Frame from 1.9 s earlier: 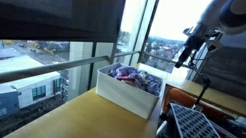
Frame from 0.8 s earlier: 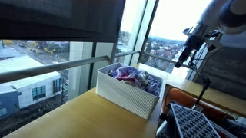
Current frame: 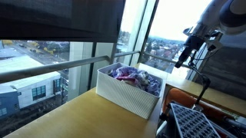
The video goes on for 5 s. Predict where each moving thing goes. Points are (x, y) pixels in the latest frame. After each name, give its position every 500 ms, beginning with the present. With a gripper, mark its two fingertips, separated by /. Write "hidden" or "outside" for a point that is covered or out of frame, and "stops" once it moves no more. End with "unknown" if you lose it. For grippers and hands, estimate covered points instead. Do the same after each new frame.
purple checkered garment: (137, 79) (137, 79) (137, 79) (137, 79) (137, 79) (137, 79) (137, 80) (138, 80) (138, 80) (139, 74) (134, 60)
gripper: (178, 67)/(177, 68) (178, 67)/(176, 68) (167, 61)/(165, 62) (151, 55)/(147, 55) (138, 70)/(133, 73) (138, 76)/(133, 80) (140, 76)/(136, 81) (141, 82)/(137, 88) (139, 83)/(137, 86) (140, 68)/(140, 69) (144, 39)/(143, 38)

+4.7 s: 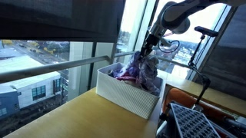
purple checkered garment: (140, 72) (131, 54) (123, 37) (114, 33) (117, 70) (113, 109) (108, 121) (107, 122) stops
gripper: (141, 60)/(141, 60) (146, 27)/(146, 26) outside outside (125, 41)/(124, 40) (121, 91)/(120, 93) (121, 89)/(117, 96) (128, 60)/(122, 62) (136, 60)/(131, 61) (135, 73)/(130, 75) (131, 86)/(125, 90)

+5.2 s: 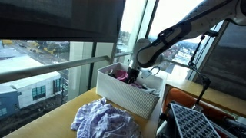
pink garment: (126, 79) (126, 78) (125, 77) (124, 68) (121, 44) (107, 48) (96, 58) (98, 97) (103, 114) stops
cream knit sweater: (141, 89) (140, 88) (140, 87) (135, 83) (125, 67) (113, 82) (104, 99) (111, 125) (118, 132) stops
dark teal garment: (114, 79) (114, 78) (114, 77) (113, 75) (113, 70) (97, 82) (83, 98) (76, 124) (75, 123) stops
gripper: (130, 88)/(124, 92) (128, 90)/(124, 93) (126, 88)/(125, 89) (124, 77)/(124, 77) (121, 53)/(121, 53) (105, 43)/(105, 43) (99, 74)/(99, 74) (103, 108)/(103, 108) (108, 124)/(108, 124) (111, 121)/(108, 130) (115, 92)/(108, 103)

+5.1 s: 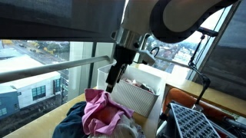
peach printed shirt: (131, 85) (131, 85) (131, 85) (131, 86) (131, 87) (131, 87) (131, 87) (130, 84) (123, 72) (116, 59) (111, 70)
gripper: (116, 82)/(109, 92) (123, 63)/(117, 67) (132, 61)/(126, 64) (132, 73)/(126, 77) (131, 87)/(126, 92) (131, 91)/(126, 97) (130, 93)/(127, 95) (128, 87)/(127, 87) (126, 69)/(126, 70) (119, 47)/(119, 47) (106, 55)/(106, 55)

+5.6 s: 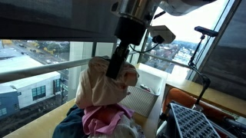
pink garment: (105, 115) (105, 118) (104, 123) (104, 120) stops
peach printed shirt: (105, 83) (108, 96) (107, 109) (109, 105) stops
red plush toy with tag: (146, 91) (146, 91) hidden (146, 91) (146, 91) (146, 91) (145, 91) (145, 92) (142, 91) (138, 89) (134, 88)
gripper: (112, 80)/(112, 80) (118, 92)/(118, 93) (116, 116)/(113, 129) (119, 84)/(113, 92) (139, 56)/(135, 58) (148, 63)/(144, 64) (147, 78)/(144, 82) (150, 97)/(146, 104) (149, 104)/(146, 112) (142, 103)/(141, 106) (138, 94)/(138, 95)

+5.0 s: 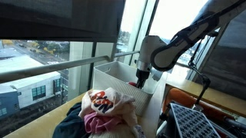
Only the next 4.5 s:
purple checkered garment: (108, 126) (108, 126) (108, 126) (107, 126) (107, 126) (103, 122) (102, 121) stops
pink garment: (103, 118) (103, 118) (103, 119) (102, 120) (101, 121) (97, 113) (94, 108) stops
cream knit sweater: (115, 132) (115, 132) (114, 133) (112, 133) (111, 134) (106, 129) (105, 125) stops
dark teal garment: (73, 123) (73, 123) (73, 123) (72, 122) (71, 122) (67, 120) (65, 120) stops
peach printed shirt: (109, 105) (109, 105) (108, 105) (106, 106) (104, 106) (98, 101) (97, 97) stops
red plush toy with tag: (134, 88) (126, 62) (120, 57) (119, 85) (117, 112) (114, 109) (116, 94) (118, 92) (130, 110) (145, 131)
gripper: (138, 94)/(138, 95) (131, 71)/(131, 71) (124, 45)/(124, 45) (128, 86)/(128, 87) outside (128, 122)/(126, 130) (130, 101)/(125, 112) (131, 79)/(126, 87) (132, 68)/(128, 74) (133, 59)/(129, 62)

